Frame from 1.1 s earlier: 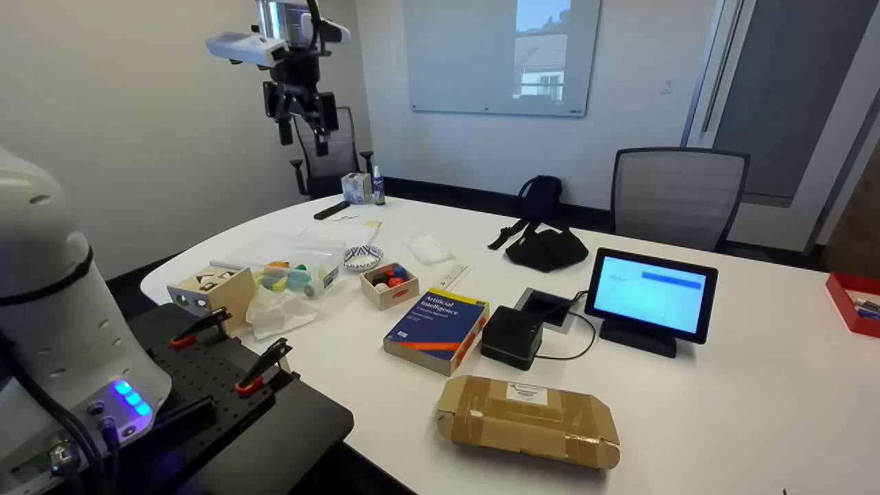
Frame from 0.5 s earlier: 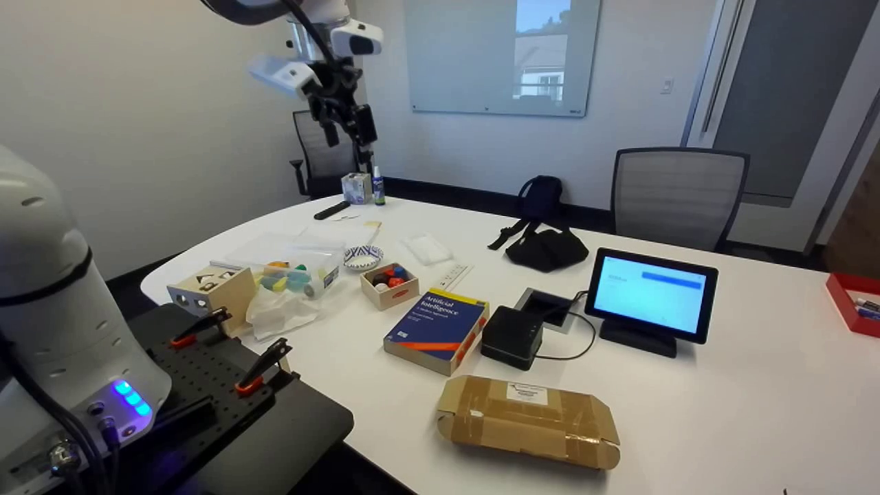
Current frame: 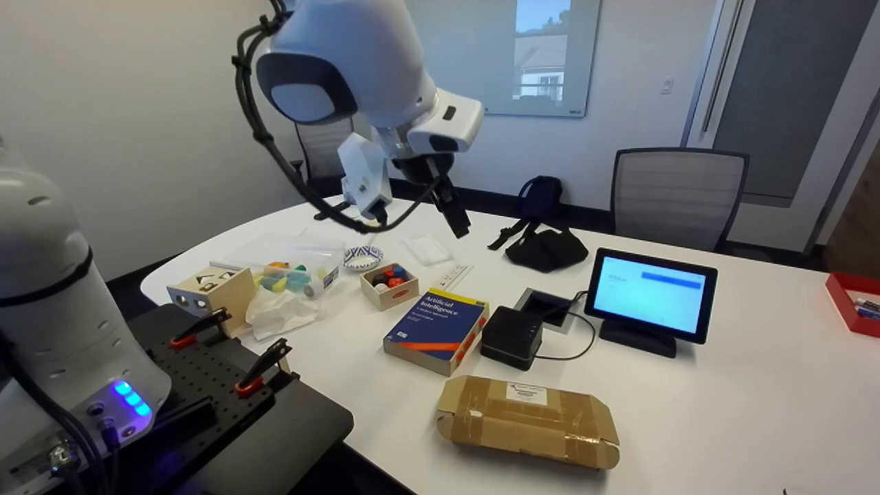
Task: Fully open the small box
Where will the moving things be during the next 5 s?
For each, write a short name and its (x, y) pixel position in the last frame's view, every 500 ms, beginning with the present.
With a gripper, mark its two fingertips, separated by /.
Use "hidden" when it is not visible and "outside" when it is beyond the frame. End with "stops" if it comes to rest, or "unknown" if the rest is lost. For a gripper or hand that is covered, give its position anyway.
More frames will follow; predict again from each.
small brown cardboard box: (528, 421) (528, 421) (528, 421) (528, 421) (528, 421) (528, 423) (529, 423) (535, 414) (533, 404) (523, 386) (514, 373)
gripper: (463, 232)/(441, 199) (490, 270)/(481, 224) (501, 343)/(500, 294) (539, 432)/(538, 380) (564, 453)/(564, 399) (564, 480)/(570, 425) (562, 469)/(568, 421) (572, 439)/(576, 410) (570, 404)/(570, 391) (557, 368)/(556, 346) (542, 335)/(538, 294)

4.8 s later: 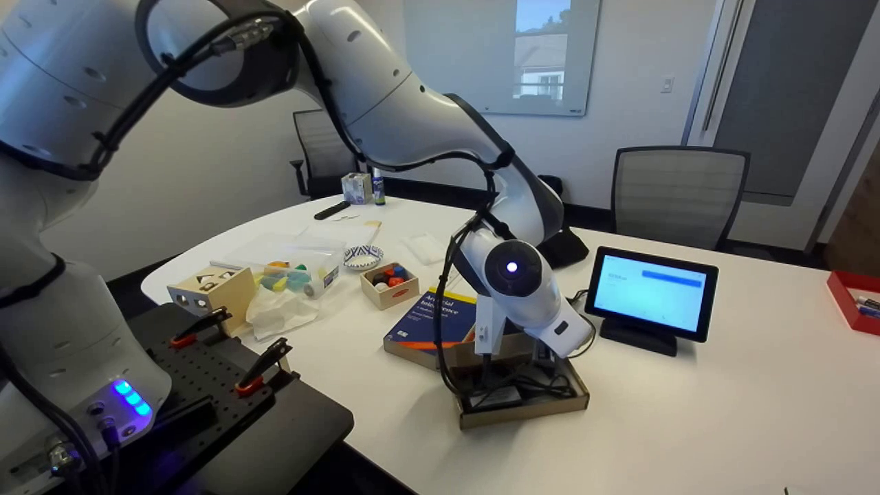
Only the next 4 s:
small brown cardboard box: (514, 378) (513, 368) (509, 375) (504, 391) (501, 401) stops
gripper: (548, 353)/(546, 318) (528, 316)/(524, 277) (502, 334)/(497, 297) (498, 359)/(494, 321) (497, 381)/(493, 341) (497, 383)/(492, 343) (493, 393)/(489, 353) (496, 368)/(491, 331) (498, 329)/(488, 293)

